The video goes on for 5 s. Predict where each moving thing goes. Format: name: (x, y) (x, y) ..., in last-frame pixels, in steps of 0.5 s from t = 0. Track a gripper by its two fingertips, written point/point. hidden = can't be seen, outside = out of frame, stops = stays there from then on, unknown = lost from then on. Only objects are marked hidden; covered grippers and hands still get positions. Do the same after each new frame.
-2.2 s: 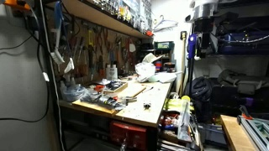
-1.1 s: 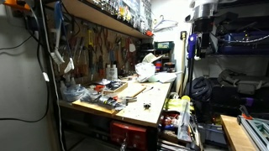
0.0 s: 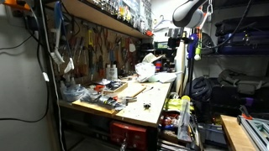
small orange screwdriver: (144, 85) (144, 85) (144, 85) (144, 85) (144, 85) (144, 85) (144, 85) (144, 85) (144, 85) (144, 84) (139, 71)
gripper: (172, 63)/(169, 65) (166, 70)/(161, 72) (165, 70)/(160, 72) (159, 76)/(154, 78) (154, 78)/(149, 81) (151, 82)/(147, 84) (149, 83)/(146, 85) (148, 83)/(145, 85) (148, 84)/(145, 86) (146, 85)/(146, 86) (144, 82)/(144, 82)

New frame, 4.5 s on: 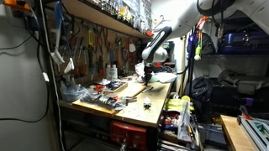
small orange screwdriver: (145, 85) (140, 72) (135, 59) (135, 42) (137, 25) (137, 16) (137, 12) (136, 4) (135, 8) (131, 11) (129, 10)
gripper: (146, 85)/(145, 86) (145, 83)/(144, 83) (137, 63)/(136, 63) (138, 43)/(137, 44) (138, 26)/(137, 26) (138, 17)/(137, 17) (137, 15)/(137, 15) (137, 3)/(136, 3) (135, 10)/(135, 10) (131, 13)/(131, 12) (130, 12)/(129, 12)

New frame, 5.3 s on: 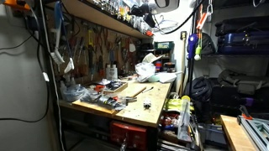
small orange screwdriver: (128, 13) (127, 14) (126, 13) (126, 12) (126, 12) (125, 12) (123, 12) (121, 11) stops
gripper: (129, 14)/(128, 14) (127, 16)/(126, 15) (126, 14)/(125, 14) (126, 13)/(125, 13) (126, 13)/(125, 13) (125, 13)/(124, 13) (124, 13)/(123, 13) (124, 13)/(123, 12) (125, 14)/(120, 10) stops

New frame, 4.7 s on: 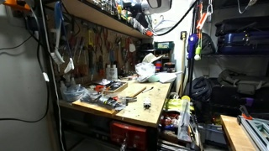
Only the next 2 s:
gripper: (127, 15)/(120, 10) (129, 17)/(122, 12) (136, 20)/(130, 16) (144, 26)/(139, 23) (148, 23)/(142, 16)

